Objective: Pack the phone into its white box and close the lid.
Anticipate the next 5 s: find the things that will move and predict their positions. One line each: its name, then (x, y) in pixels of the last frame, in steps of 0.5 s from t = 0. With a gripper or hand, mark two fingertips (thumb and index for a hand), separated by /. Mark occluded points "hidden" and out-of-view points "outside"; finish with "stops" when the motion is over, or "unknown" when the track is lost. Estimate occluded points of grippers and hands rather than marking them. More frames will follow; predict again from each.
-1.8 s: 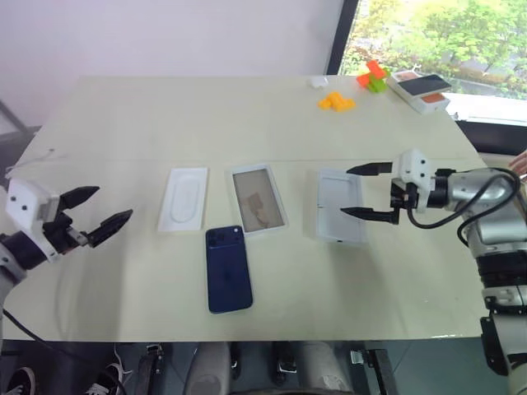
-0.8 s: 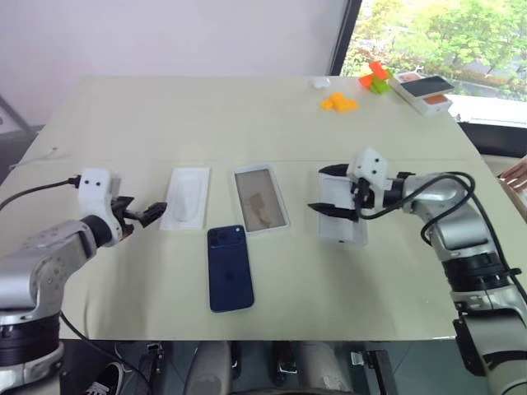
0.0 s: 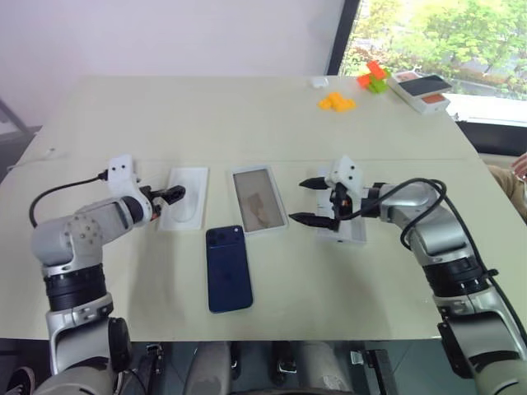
white insert tray: (184, 198) (184, 198) (187, 198) (193, 196) (212, 187) (236, 185) (251, 194) (255, 196) stops
left gripper: (169, 192)/(185, 190) (171, 199)/(181, 193) (174, 199)/(179, 196) (179, 194)/(182, 192) (197, 186)/(200, 184) (221, 184)/(223, 182) (235, 192)/(238, 190) (238, 194)/(241, 192) (237, 196)/(240, 193) (237, 194)/(246, 191) (236, 191)/(251, 186)
right gripper: (298, 184)/(288, 216) (297, 182)/(286, 214) (297, 180)/(286, 211) (299, 178)/(288, 210) (302, 175)/(291, 208) (305, 173)/(294, 205) stops
human hand: (517, 175)/(511, 167) (520, 180)/(513, 174) (514, 187)/(507, 182) (511, 182)/(504, 175) (515, 174)/(509, 167) (516, 172)/(510, 165) (504, 176)/(497, 167) (497, 178)/(489, 168) (497, 177)/(489, 168) (500, 175)/(492, 165) (504, 173)/(497, 163)

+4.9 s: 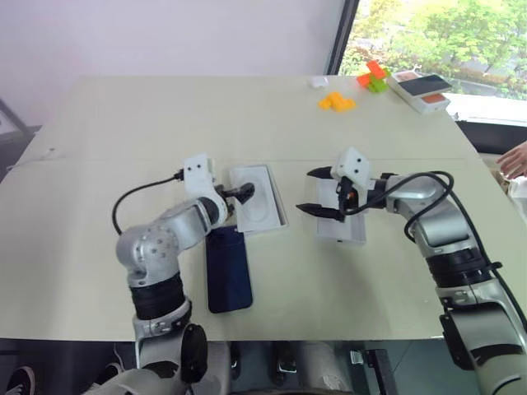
left gripper: (239, 193)/(254, 188) (244, 194)/(254, 190) (254, 198)/(259, 195) (259, 196)/(263, 194) (261, 195)/(265, 192) (259, 199)/(262, 196) (251, 199)/(254, 196) (244, 186)/(247, 184) (239, 174)/(242, 171) (239, 170)/(242, 168) (242, 183)/(246, 181)

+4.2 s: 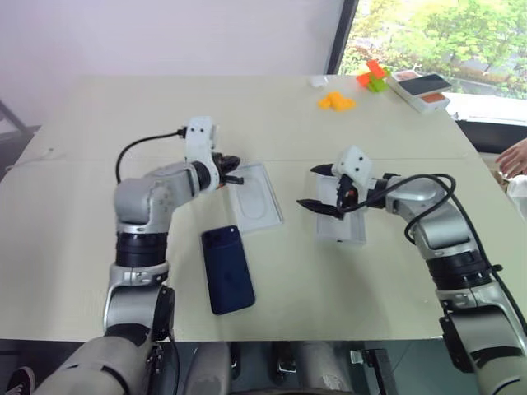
left gripper: (236, 162)/(240, 160) (240, 175)/(244, 173) (244, 189)/(248, 187) (242, 186)/(246, 185) (223, 177)/(226, 175) (205, 197)/(209, 196) (200, 201)/(204, 199) (187, 207)/(192, 206) (182, 247)/(186, 245) (194, 265)/(202, 260) (206, 264)/(220, 254)
right gripper: (310, 170)/(296, 201) (306, 170)/(293, 202) (303, 171)/(290, 203) (300, 171)/(288, 204) (295, 176)/(284, 209) (276, 187)/(266, 222) (269, 182)/(259, 210) (266, 191)/(261, 206) (268, 228)/(266, 234) (266, 246)/(265, 248) (257, 249)/(256, 251)
human hand: (502, 171)/(496, 162) (500, 173)/(493, 164) (498, 175)/(490, 166) (497, 176)/(488, 167) (497, 176)/(489, 167) (497, 177)/(490, 168) (497, 177)/(489, 168) (495, 176)/(488, 167) (496, 177)/(488, 168) (497, 178)/(489, 169) (496, 181)/(489, 172)

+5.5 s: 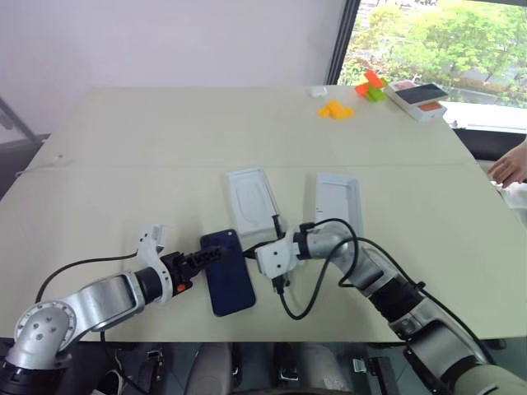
white insert tray: (253, 196) (253, 196) (253, 196) (253, 196) (253, 196) (253, 196) (253, 196) (250, 197) (253, 198) (265, 210) (266, 221)
white box base: (253, 197) (253, 197) (253, 197) (253, 197) (253, 197) (253, 197) (253, 197) (250, 198) (253, 199) (265, 211) (266, 222)
dark blue phone: (227, 272) (217, 276) (221, 276) (200, 273) (201, 271) (197, 265) (190, 255) (188, 248) (188, 243) (183, 233) (179, 227)
left gripper: (211, 261)/(227, 250) (218, 264)/(231, 255) (221, 267)/(224, 263) (203, 263)/(206, 261) (203, 261)/(206, 258) (201, 256)/(204, 254) (197, 245)/(200, 243) (195, 238)/(197, 235) (195, 233)/(197, 231) (190, 224)/(192, 222) (187, 218)/(189, 216)
right gripper: (244, 253)/(242, 255) (232, 257)/(231, 259) (234, 255)/(233, 258) (242, 230)/(240, 232) (252, 212)/(250, 215) (251, 196)/(250, 222) (250, 203)/(253, 241) (250, 216)/(253, 241) (254, 221)/(254, 236) (262, 235)/(262, 248) (260, 244)/(258, 267)
human hand: (495, 182)/(487, 173) (495, 182)/(487, 173) (495, 181)/(487, 172) (495, 176)/(487, 168) (495, 176)/(487, 167) (497, 177)/(490, 167) (497, 174)/(489, 164) (495, 173)/(487, 163) (495, 174)/(488, 165) (493, 172)/(485, 163) (491, 171)/(483, 162)

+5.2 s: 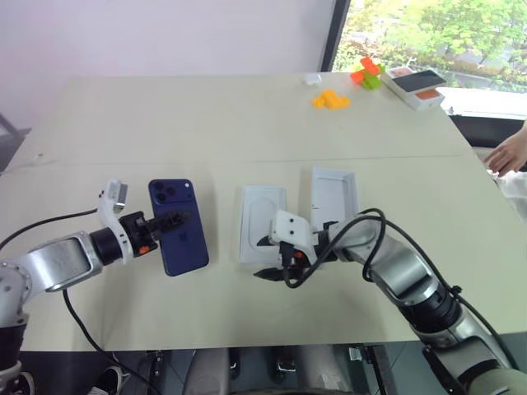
dark blue phone: (179, 226) (205, 214) (251, 216) (264, 219) stops
left gripper: (187, 217)/(189, 215) (212, 206)/(215, 203) (257, 208)/(259, 205) (269, 212)/(272, 209) (269, 211)/(272, 207) (262, 212)/(266, 208) (251, 208)/(255, 205) (244, 191)/(247, 189) (255, 204)/(258, 201) stops
right gripper: (256, 244)/(253, 274) (272, 200)/(268, 228) (310, 188)/(306, 217) (308, 188)/(303, 217) (303, 188)/(298, 217) (300, 188)/(295, 216) (294, 186)/(290, 209) (278, 184)/(276, 187) (272, 202)/(270, 205) stops

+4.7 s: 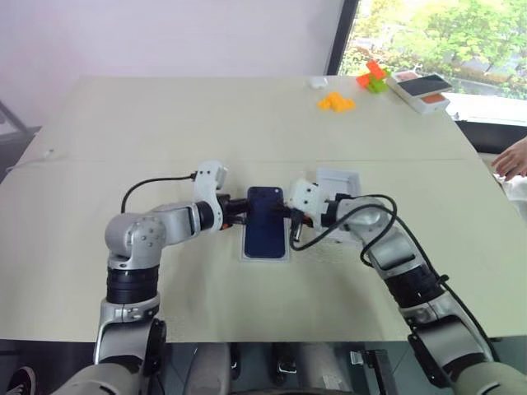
white box lid: (341, 207) (341, 207) (341, 207) (341, 207) (341, 207) (341, 207) (341, 207) (338, 206) (333, 199) (310, 174) (274, 138)
left gripper: (256, 205)/(259, 202) (251, 208)/(253, 205) (233, 193)/(240, 194) (207, 181)/(223, 190) (193, 182)/(213, 198) (188, 177)/(209, 197) (185, 174)/(207, 199) (187, 174)/(209, 200) (189, 172)/(211, 197) (186, 167)/(210, 190) (181, 162)/(207, 183)
right gripper: (272, 207)/(270, 210) (274, 206)/(272, 208) (286, 188)/(284, 194) (309, 171)/(298, 190) (322, 168)/(302, 194) (319, 168)/(299, 192) (317, 173)/(296, 195) (320, 185)/(299, 202) (318, 192)/(307, 200) (296, 172)/(293, 175) (264, 136)/(262, 137)
human hand: (498, 175)/(492, 165) (498, 175)/(491, 165) (498, 174)/(491, 165) (500, 173)/(493, 163) (500, 172)/(493, 163) (498, 174)/(491, 164) (496, 174)/(489, 165) (494, 170)/(487, 160) stops

